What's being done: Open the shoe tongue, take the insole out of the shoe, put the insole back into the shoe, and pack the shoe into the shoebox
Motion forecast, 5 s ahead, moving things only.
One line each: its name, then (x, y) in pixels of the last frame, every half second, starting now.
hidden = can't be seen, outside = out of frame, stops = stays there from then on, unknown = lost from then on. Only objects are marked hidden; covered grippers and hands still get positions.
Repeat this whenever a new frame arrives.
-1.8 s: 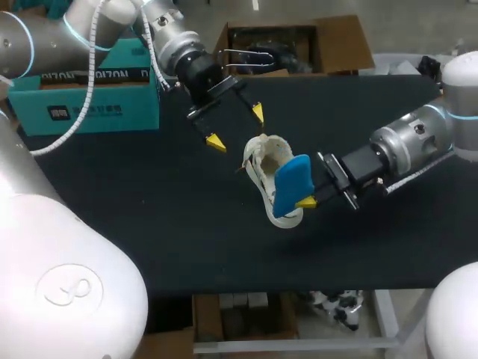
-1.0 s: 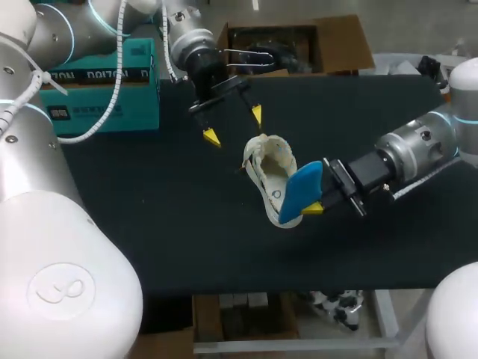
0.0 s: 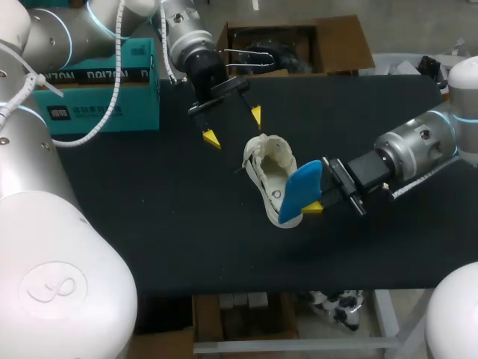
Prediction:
blue and cream insole: (300, 192) (291, 190) (290, 188) (289, 186) (286, 181) (286, 179) (285, 179) (285, 177) (284, 177) (283, 183) (282, 186)
robot's left gripper: (238, 129) (232, 138) (225, 153) (244, 171) (261, 179) (268, 178) (267, 174) (271, 176) stops
robot's right gripper: (306, 208) (298, 205) (303, 198) (301, 194) (296, 190) stops

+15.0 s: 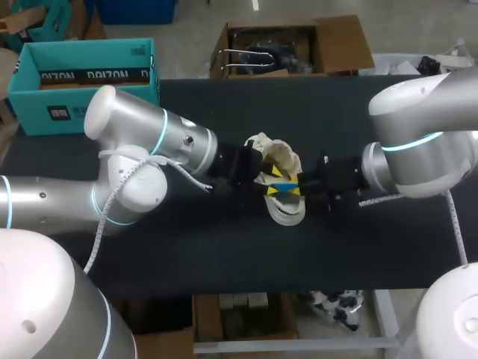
robot's left gripper: (274, 181) (264, 171) (251, 164) (230, 161) (209, 159) (207, 167) (205, 170) (230, 176) (237, 171) (245, 181) (253, 173)
robot's right gripper: (294, 189) (293, 197) (293, 197) (286, 190) (282, 205) (290, 198) (309, 184) (333, 178) (347, 174) (373, 171) (375, 170)

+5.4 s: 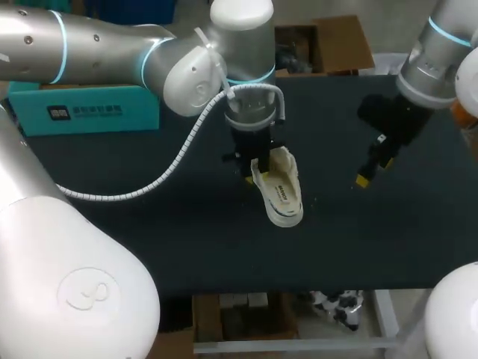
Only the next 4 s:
white and black sneaker: (276, 179) (261, 174) (246, 168) (218, 133) (156, 73) (91, 45) (69, 53) (86, 73) (91, 87)
blue and cream insole: (277, 183) (262, 179) (246, 174) (216, 138) (152, 78) (89, 49) (67, 58) (84, 77) (89, 91)
robot's left gripper: (254, 175) (255, 169) (240, 157) (211, 125) (142, 36) (66, 17) (52, 30) (76, 56) (86, 71)
robot's right gripper: (374, 170) (375, 168) (381, 159) (386, 160) stops

